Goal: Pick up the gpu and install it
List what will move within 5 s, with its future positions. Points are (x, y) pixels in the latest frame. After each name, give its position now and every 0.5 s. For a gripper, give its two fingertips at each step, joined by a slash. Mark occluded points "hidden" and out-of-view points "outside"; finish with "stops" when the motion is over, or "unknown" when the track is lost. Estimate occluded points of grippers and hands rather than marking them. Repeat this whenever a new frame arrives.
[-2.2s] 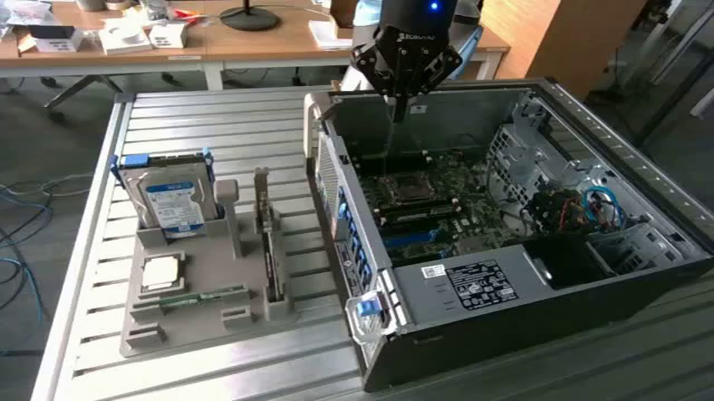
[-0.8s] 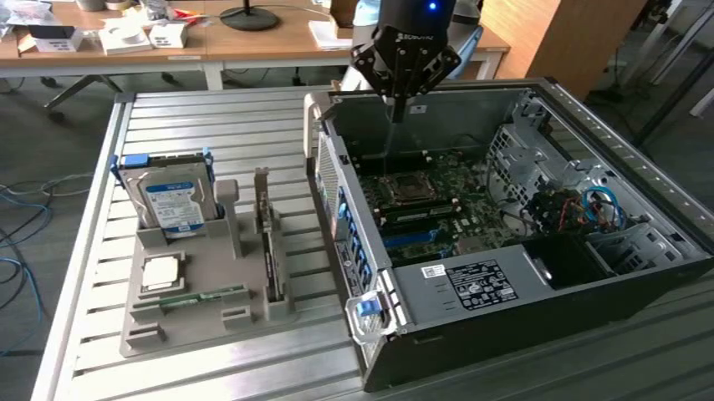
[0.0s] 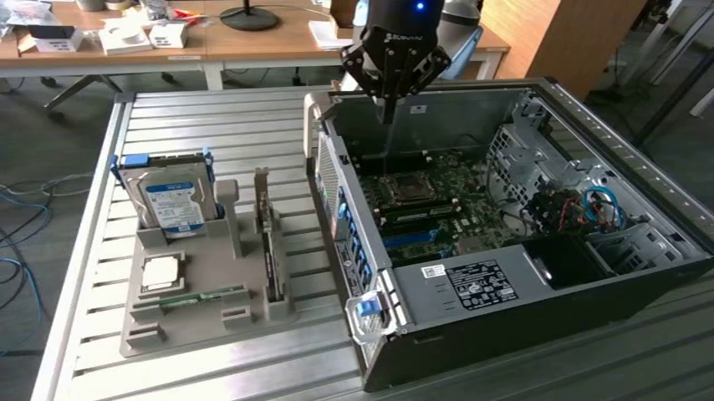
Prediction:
gripper: (384, 119)/(384, 119) (377, 120)/(377, 120) (368, 121)/(368, 121) (359, 122)/(358, 122) (350, 123)/(350, 123) (342, 124)/(341, 124) (335, 124)/(335, 124) (329, 125)/(329, 125) (322, 126)/(321, 126) (314, 127)/(314, 127) (306, 128)/(306, 128)

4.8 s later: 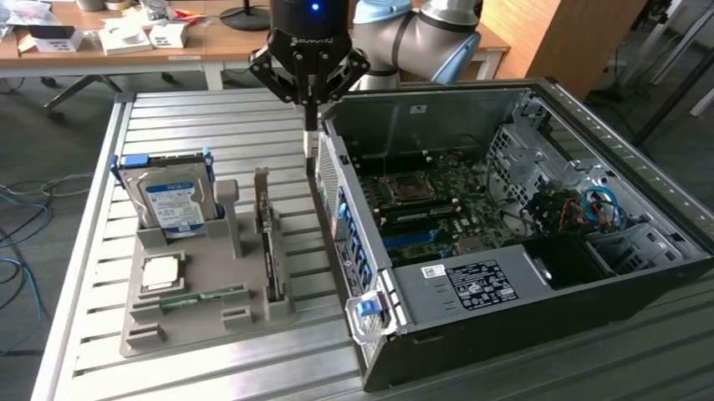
gripper: (310, 127)/(309, 127) (301, 128)/(300, 128) (291, 129)/(291, 129) (283, 130)/(282, 130) (277, 131)/(276, 131) (270, 132)/(270, 132) (267, 132)/(267, 132) (267, 133)/(267, 133) (268, 137)/(268, 137) (269, 143)/(269, 143) (270, 148)/(270, 148)

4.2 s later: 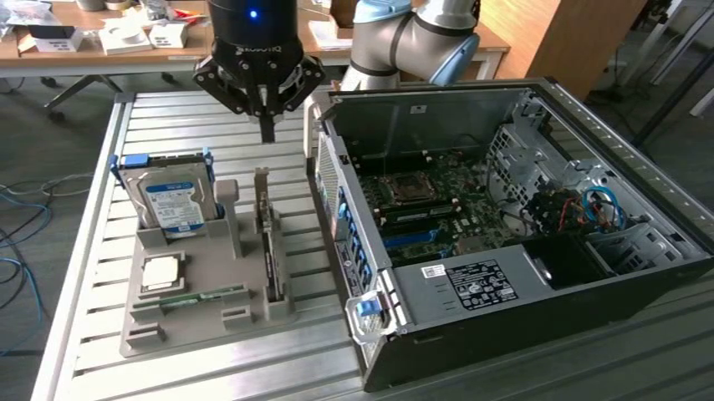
gripper: (269, 139)/(268, 139) (270, 145)/(269, 145) (271, 150)/(270, 150) (270, 153)/(269, 153) (265, 155)/(265, 155) (266, 159)/(265, 159) (266, 161)/(265, 161) (266, 161)/(266, 161) (266, 161)/(266, 161) (271, 161)/(261, 162) (279, 160)/(252, 162)

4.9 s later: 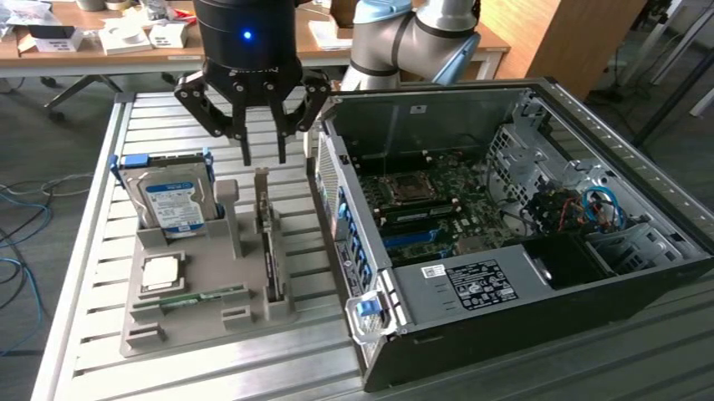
gripper: (278, 160)/(254, 162) (283, 159)/(248, 162) (283, 162)/(249, 164) (284, 167)/(249, 169) (284, 170)/(250, 173) (284, 173)/(251, 176) (284, 177)/(251, 179) (285, 180)/(252, 183) (285, 183)/(252, 186) (285, 188)/(253, 191) (285, 193)/(253, 195)

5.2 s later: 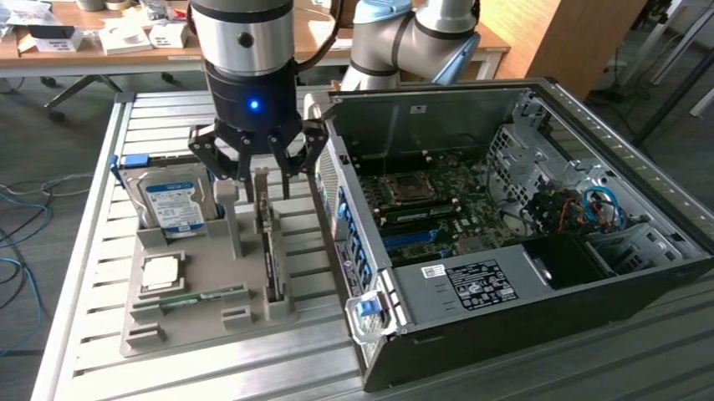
gripper: (285, 194)/(254, 197) (286, 199)/(254, 202) (286, 203)/(255, 206) (286, 207)/(256, 210) (286, 211)/(256, 214) (287, 215)/(257, 218) (287, 218)/(257, 222) (287, 220)/(258, 223) (287, 223)/(257, 226) stops

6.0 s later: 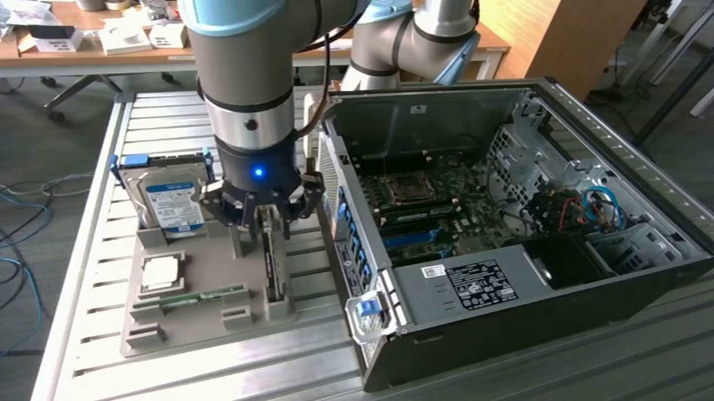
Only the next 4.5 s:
gripper: (287, 235)/(258, 238) (287, 239)/(258, 242) (287, 241)/(258, 245) (284, 243)/(256, 246) (284, 246)/(256, 249) stops

